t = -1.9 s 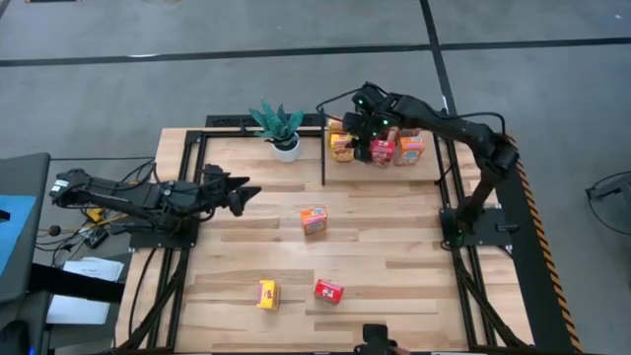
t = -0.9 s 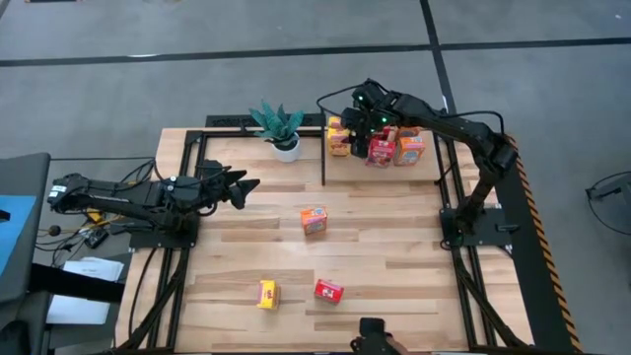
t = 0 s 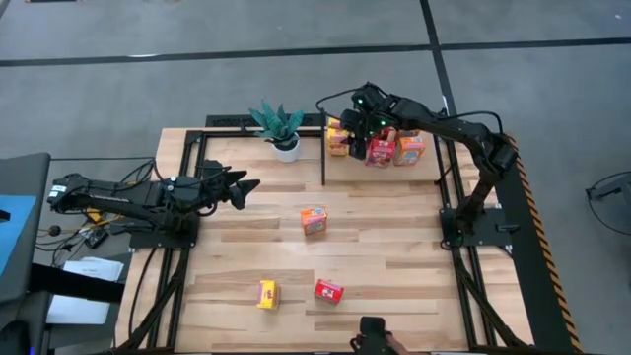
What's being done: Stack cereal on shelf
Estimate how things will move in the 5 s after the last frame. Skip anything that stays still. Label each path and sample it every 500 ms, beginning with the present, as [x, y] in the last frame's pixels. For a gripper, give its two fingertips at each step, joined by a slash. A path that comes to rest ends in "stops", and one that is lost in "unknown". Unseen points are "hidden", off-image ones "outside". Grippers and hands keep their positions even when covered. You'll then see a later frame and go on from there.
orange cereal box: [314, 221] [314, 221] [314, 221] [314, 221] [314, 221] [314, 221] [314, 221] [316, 220] [319, 220] [317, 218] [315, 202]
robot's left gripper: [248, 171]/[260, 180] [248, 171]/[260, 180] [252, 177]/[262, 187] [261, 207]/[265, 219] [260, 205]/[266, 216] [258, 205]/[264, 218] [257, 204]/[264, 218] [257, 202]/[264, 216] stops
robot's right gripper: [340, 142]/[342, 132] [341, 143]/[343, 130] [350, 135]/[353, 121] [350, 173]/[351, 158] [328, 210]/[324, 194] [313, 227]/[309, 212] [312, 228]/[308, 213] [312, 219]/[310, 204] [318, 223]/[314, 202] [319, 224]/[316, 205] [323, 219]/[320, 200]

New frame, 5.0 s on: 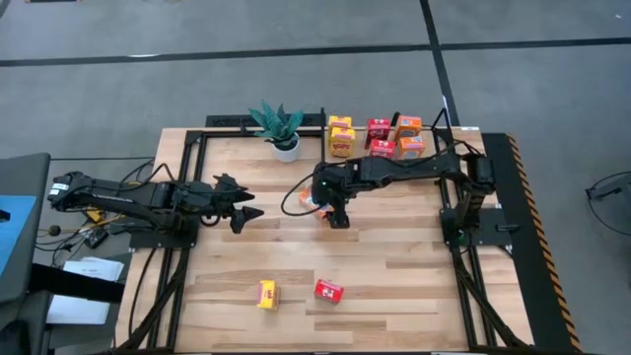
orange cereal box: [315, 202] [319, 203] [320, 204] [320, 210] [313, 219] [306, 226] stops
robot's left gripper: [256, 197]/[264, 211] [274, 188]/[284, 202] [300, 192]/[303, 195] [299, 202]/[299, 203] [291, 213]/[291, 213] [290, 213]/[290, 213] [290, 211]/[290, 211] [286, 211]/[286, 211] [284, 212]/[284, 212] [284, 212]/[284, 212] [288, 217]/[288, 217]
robot's right gripper: [323, 219]/[320, 200] [338, 207]/[338, 187] [355, 185]/[358, 172] [354, 186]/[355, 179] [346, 195]/[346, 189] [343, 192]/[343, 186] stops

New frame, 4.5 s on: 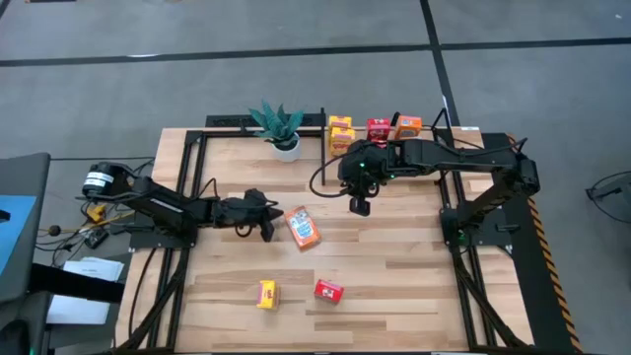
orange cereal box: [302, 227] [302, 228] [302, 230] [302, 232] [304, 233] [307, 235] [306, 235] [312, 238] [322, 247] stops
robot's left gripper: [284, 212]/[284, 212] [288, 217]/[288, 217] [284, 224]/[284, 224] [283, 225]/[283, 225] [286, 223]/[286, 224] [289, 224]/[289, 224] [288, 221]/[288, 221] [288, 222]/[288, 222] [289, 220]/[289, 220] [289, 218]/[290, 220] [283, 222]/[288, 230]
robot's right gripper: [340, 193]/[341, 186] [340, 193]/[341, 186] [340, 193]/[341, 186] [331, 209]/[331, 201] [317, 226]/[315, 220] [326, 232]/[326, 229] [320, 240]/[320, 239] [332, 238]/[332, 238] [330, 236]/[331, 236] [340, 227]/[341, 220] [316, 239]/[314, 222]

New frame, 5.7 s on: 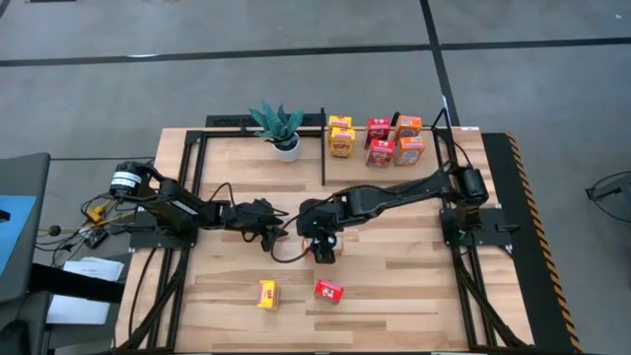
orange cereal box: [322, 247] [326, 249] [342, 257] [339, 257] [340, 256] [340, 254] [341, 255] [343, 258] [344, 260] [338, 261] [338, 261]
robot's left gripper: [279, 223]/[285, 233] [279, 224]/[284, 234] [278, 224]/[284, 235] [282, 224]/[287, 234] [297, 224]/[301, 230] [311, 221]/[311, 221] [310, 220]/[310, 220] [310, 220]/[310, 220] [310, 220]/[310, 220] [316, 232]/[316, 232] [337, 250]/[337, 250]
robot's right gripper: [306, 251]/[305, 234] [309, 256]/[306, 239] [318, 257]/[317, 240] [338, 260]/[340, 248] [350, 263]/[350, 263] [360, 259]/[360, 258] [348, 251]/[349, 250] [353, 260]/[353, 259] stops

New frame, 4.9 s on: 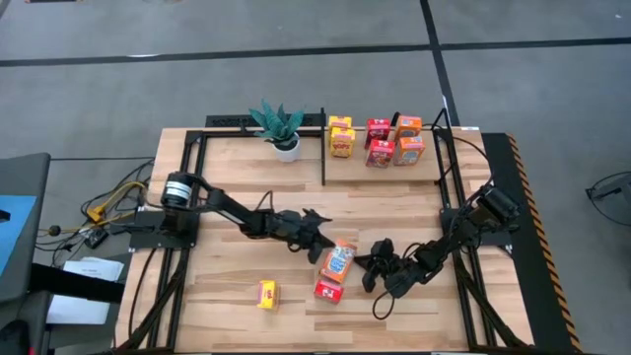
orange cereal box: [338, 261] [337, 260] [333, 257] [328, 252] [326, 249] [329, 249] stops
robot's left gripper: [335, 246]/[335, 246] [334, 251]/[334, 251] [323, 242]/[323, 242] [315, 240]/[315, 240] [313, 240]/[313, 240] [313, 243]/[313, 243] stops
robot's right gripper: [353, 260]/[354, 259] [353, 263]/[353, 262] [353, 263]/[353, 262] [351, 266]/[352, 264] [342, 261]/[343, 260] [345, 270]/[346, 267] [350, 234]/[345, 216] [337, 248]/[322, 237] [337, 259]/[320, 252] [337, 260]/[320, 253] [338, 265]/[321, 258]

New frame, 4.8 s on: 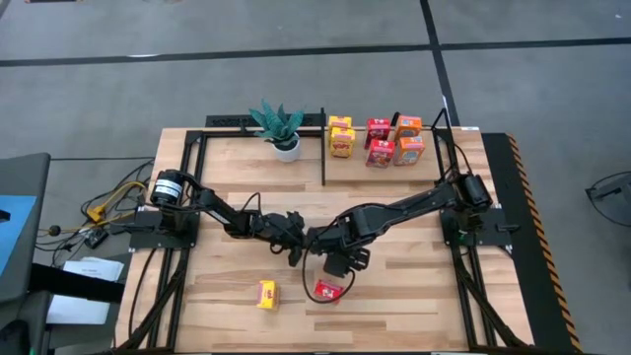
orange cereal box: [331, 248] [331, 247] [331, 246] [331, 244] [331, 242] [331, 242] [333, 238] [335, 232] [336, 231] [337, 229] [342, 226]
robot's left gripper: [311, 246]/[311, 246] [311, 246]/[311, 246] [311, 246]/[311, 246] [311, 246]/[311, 246] [311, 246]/[311, 246] [311, 247]/[311, 247] [311, 247]/[311, 247] [311, 247]/[311, 247] [311, 224]/[311, 224] [322, 221]/[322, 221] [327, 209]/[327, 209]
robot's right gripper: [336, 262]/[319, 255] [339, 266]/[322, 259] [335, 265]/[319, 256] [334, 264]/[320, 254] [332, 262]/[323, 255] [346, 260]/[328, 251] [347, 256]/[328, 250] [348, 248]/[331, 243] [344, 246]/[330, 234] [345, 231]/[334, 217] [356, 237]/[342, 225]

